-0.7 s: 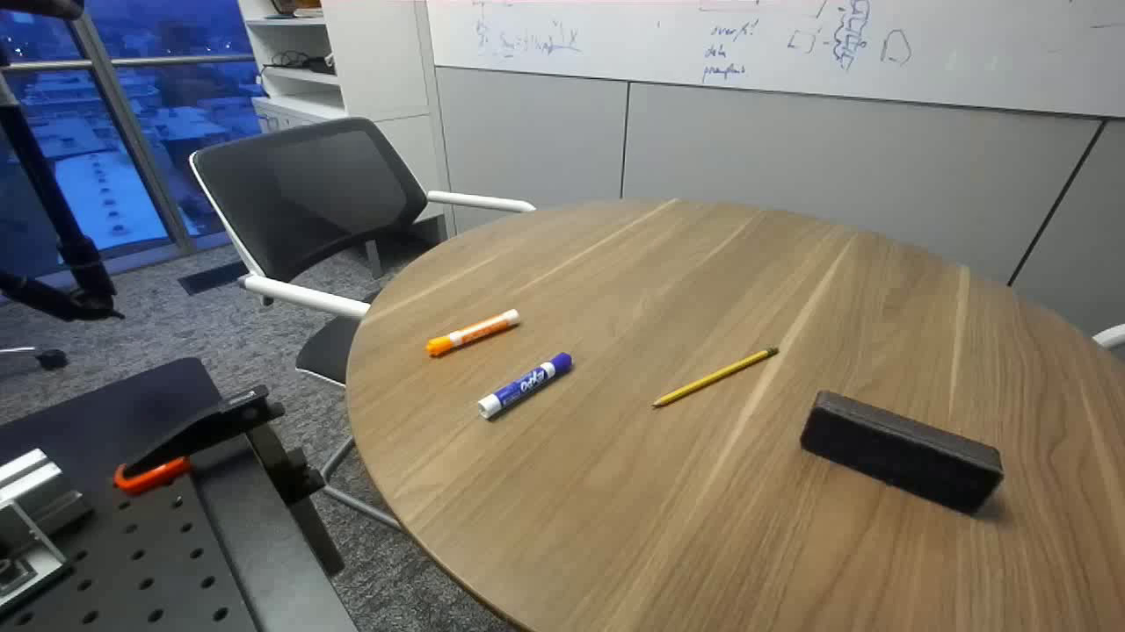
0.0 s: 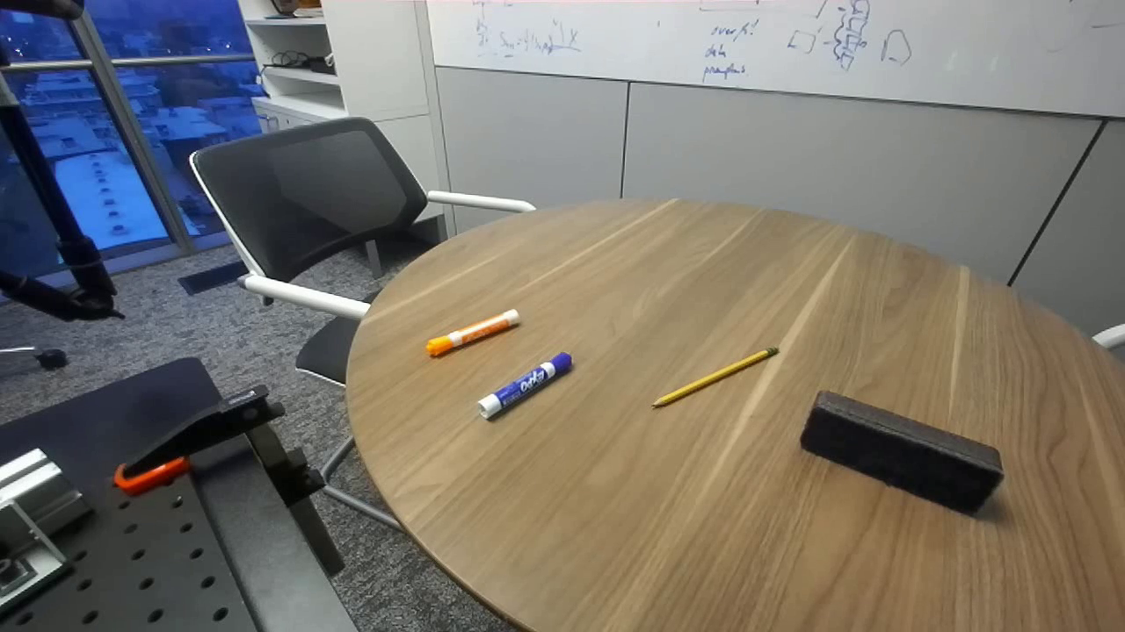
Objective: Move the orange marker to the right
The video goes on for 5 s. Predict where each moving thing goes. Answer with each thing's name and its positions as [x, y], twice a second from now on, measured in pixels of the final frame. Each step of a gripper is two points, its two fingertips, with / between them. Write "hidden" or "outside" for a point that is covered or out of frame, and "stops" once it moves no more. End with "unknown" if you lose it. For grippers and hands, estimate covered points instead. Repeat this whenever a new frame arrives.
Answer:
orange marker: [473, 334] [473, 334] [473, 334] [473, 334] [473, 334] [472, 332] [470, 324] [476, 290] [559, 348] [635, 465] [646, 502]
gripper: outside [175, 7]/outside [381, 177]/[341, 159] [457, 275]/[425, 250] [487, 316]/[459, 293] [495, 336]/[476, 319] [486, 328]/[481, 324] [494, 291]/[486, 288] [652, 329]/[636, 324] [673, 465]/[656, 454] [668, 514]/[652, 503]

